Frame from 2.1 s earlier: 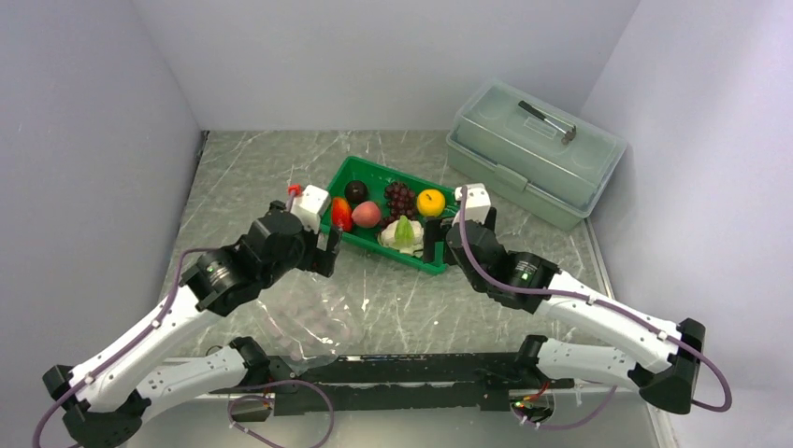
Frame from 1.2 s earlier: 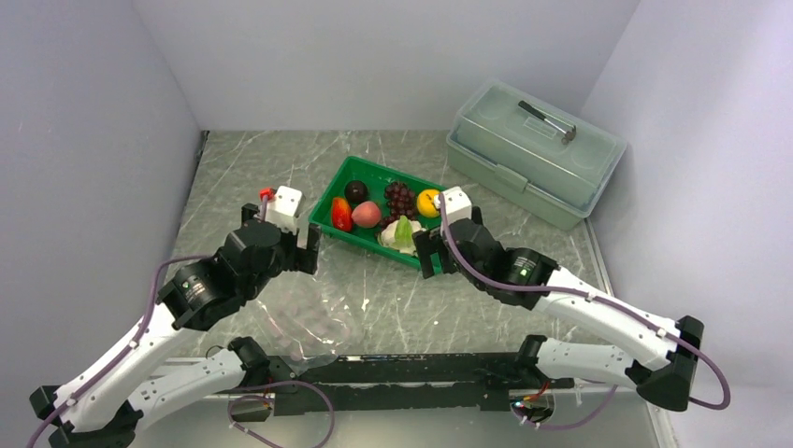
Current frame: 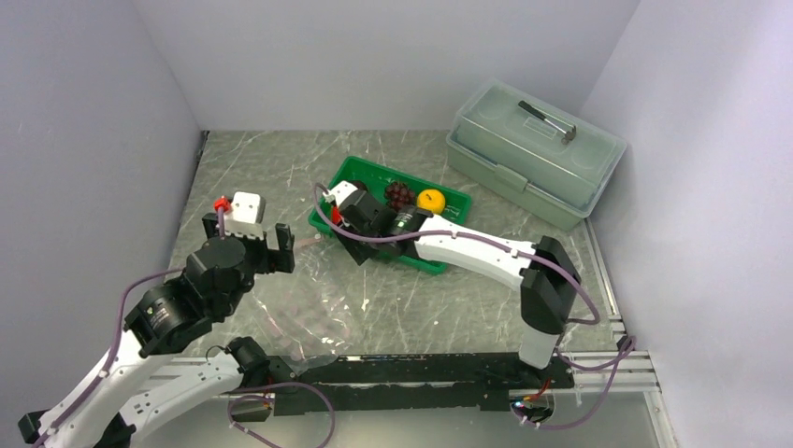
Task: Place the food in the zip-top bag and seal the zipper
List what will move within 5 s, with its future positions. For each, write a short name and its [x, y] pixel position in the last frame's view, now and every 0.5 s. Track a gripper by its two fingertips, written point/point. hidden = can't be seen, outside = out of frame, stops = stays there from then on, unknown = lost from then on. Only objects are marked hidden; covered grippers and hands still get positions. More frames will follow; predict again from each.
green plastic tray: [390, 214] [390, 214] [390, 214] [390, 214] [394, 217] [404, 224] [432, 243] [451, 250] [462, 249] stops
red-orange mango: [342, 214] [342, 214] [342, 214] [342, 214] [345, 214] [352, 213] [387, 209] [408, 213] [421, 212] stops
dark round plum: [357, 192] [357, 192] [357, 192] [357, 192] [361, 192] [371, 193] [412, 202] [434, 206] [451, 205] stops
bunch of purple grapes: [399, 202] [399, 202] [399, 202] [399, 202] [403, 205] [412, 211] [443, 233] [462, 241] [473, 244] stops
round yellow fruit: [430, 203] [430, 203] [430, 203] [430, 203] [434, 207] [444, 217] hidden [486, 266] [497, 266] stops
white cauliflower: hidden [403, 236] [403, 236] [403, 236] [405, 240] [410, 250] [428, 269] [439, 276] [446, 271] stops
robot's right gripper: [355, 252]/[369, 239] [359, 253]/[372, 242] [360, 250]/[372, 238] [364, 249]/[372, 242] [370, 250]/[374, 245] [373, 253]/[378, 249] [390, 259]/[395, 257] [403, 262]/[407, 260] [413, 255]/[418, 254] [409, 250]/[424, 245] [387, 249]/[410, 242]

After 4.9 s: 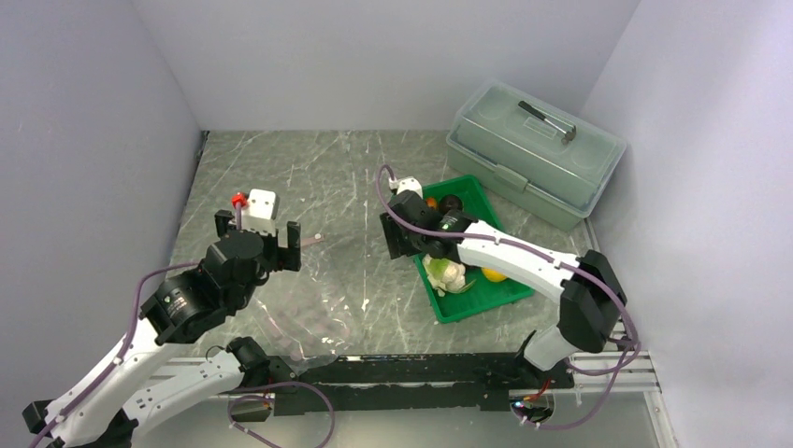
clear zip-top bag with pink zipper: [301, 307] [301, 307] [301, 307] [301, 307] [301, 307] [302, 307] [309, 301] [324, 288] [342, 274] [365, 261] [380, 260]
robot's left gripper: [255, 228]/[298, 236] [253, 228]/[297, 236] [253, 228]/[297, 236] [251, 229]/[295, 236] [251, 229]/[295, 236] [251, 229]/[295, 236] [252, 229]/[296, 236] [254, 229]/[297, 236] [264, 231]/[306, 236] [269, 227]/[309, 228] [266, 214]/[305, 211]
robot's right gripper: [393, 247]/[414, 240] [357, 269]/[382, 259] [337, 292]/[363, 281] [325, 307]/[350, 295] [325, 310]/[349, 299] [334, 305]/[336, 304] [338, 300]/[338, 300] [349, 287]/[349, 287] [366, 281]/[366, 281] [381, 273]/[381, 273] [390, 270]/[390, 270]

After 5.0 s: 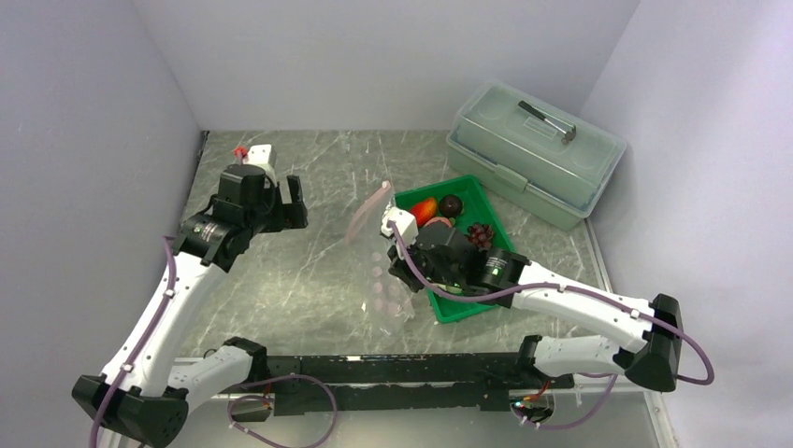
clear zip-top bag with pink zipper: [380, 260] [374, 261] [378, 268] [391, 279] [399, 289] [403, 294] [408, 300] [406, 305] [398, 305] [394, 301] [394, 295]
robot's left gripper: [266, 214]/[305, 211] [264, 220]/[301, 214] [276, 219]/[309, 214] [298, 222]/[321, 218] [315, 221]/[327, 223] [325, 230]/[328, 238] [327, 238]/[325, 253] [338, 256]/[332, 275] [340, 262]/[333, 280] [338, 277]/[337, 277] [339, 276]/[339, 276]
robot's right gripper: [390, 270]/[390, 270] [388, 274]/[388, 274] [399, 280]/[399, 280] [423, 289]/[423, 289] [434, 301]/[434, 301] [446, 306]/[446, 306] [451, 311]/[451, 311] [447, 311]/[447, 311] [438, 308]/[438, 308] [432, 304]/[432, 304] [429, 300]/[429, 300]

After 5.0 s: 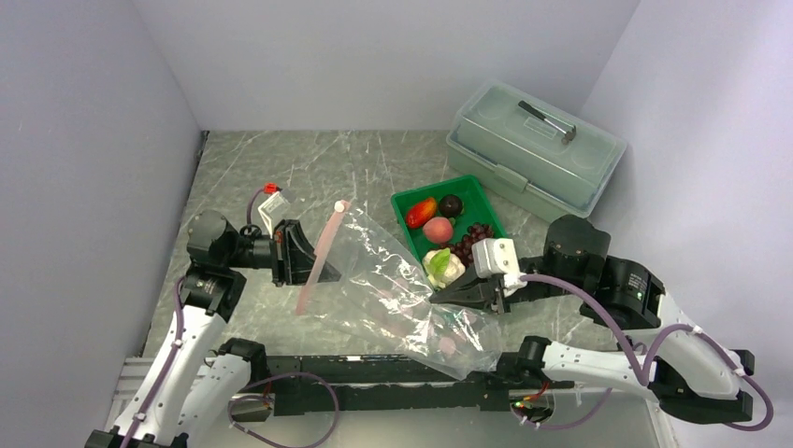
clear zip-top bag with pink zipper: [394, 295] [394, 273] [362, 242] [323, 225] [295, 225] [293, 233] [309, 244] [319, 245] [324, 244] [329, 243] [331, 236]
robot's left gripper: [339, 276]/[339, 276] [338, 267]/[338, 267] [328, 245]/[328, 245] [301, 218]/[301, 218] [289, 219]/[289, 219] [299, 230]/[299, 230] [320, 236]/[320, 236] [322, 234]/[322, 234] [323, 235]/[323, 235] [322, 234]/[322, 234] [310, 226]/[310, 226]
robot's right gripper: [429, 298]/[429, 298] [434, 278]/[439, 251] [439, 245]/[460, 214] [414, 227]/[439, 203] [383, 222]/[407, 205] [355, 219]/[378, 208] [343, 222]/[365, 215] [340, 224]/[360, 220] [331, 228]/[350, 224] [335, 232]/[346, 230] [353, 240]/[353, 240]

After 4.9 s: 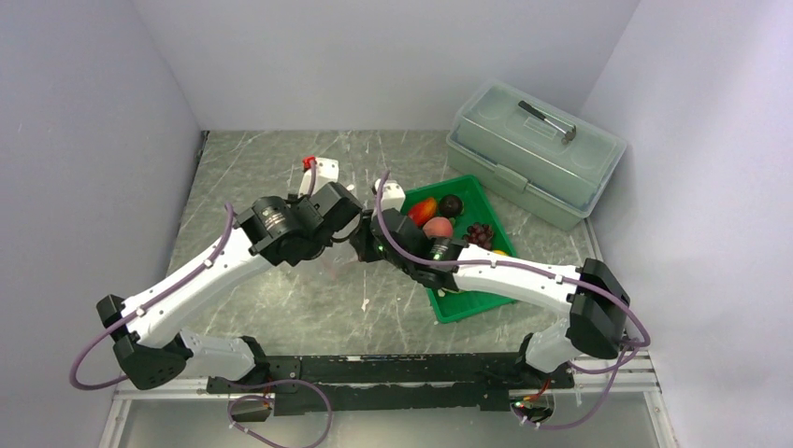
robot's right gripper: [352, 239]/[352, 239] [358, 247]/[358, 247] [361, 250]/[361, 250] [366, 251]/[376, 251] [373, 236]/[381, 236] [352, 232]/[352, 232] [327, 228]/[327, 228] [320, 238]/[320, 238] [324, 242]/[329, 243] [308, 243]/[339, 249] [312, 245]/[341, 250]

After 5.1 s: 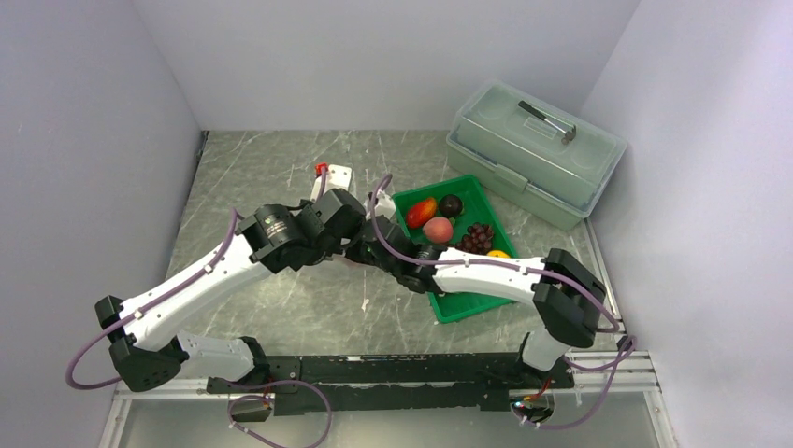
robot's left gripper: [326, 234]/[326, 234] [329, 231]/[329, 231] [327, 235]/[327, 235] [327, 235]/[327, 235] [323, 236]/[323, 236] [311, 233]/[311, 233] [313, 234]/[313, 234] [312, 232]/[312, 232] [310, 232]/[310, 232] [313, 236]/[313, 236] [314, 239]/[314, 239]
robot's right gripper: [314, 244]/[344, 248] [331, 239]/[345, 241] [342, 225]/[352, 226] [347, 229]/[358, 229] [350, 242]/[362, 242] [363, 243]/[375, 243] [362, 237]/[379, 236] [396, 233]/[418, 230] [429, 243]/[458, 238] [432, 260]/[465, 253] [428, 270]/[459, 262]

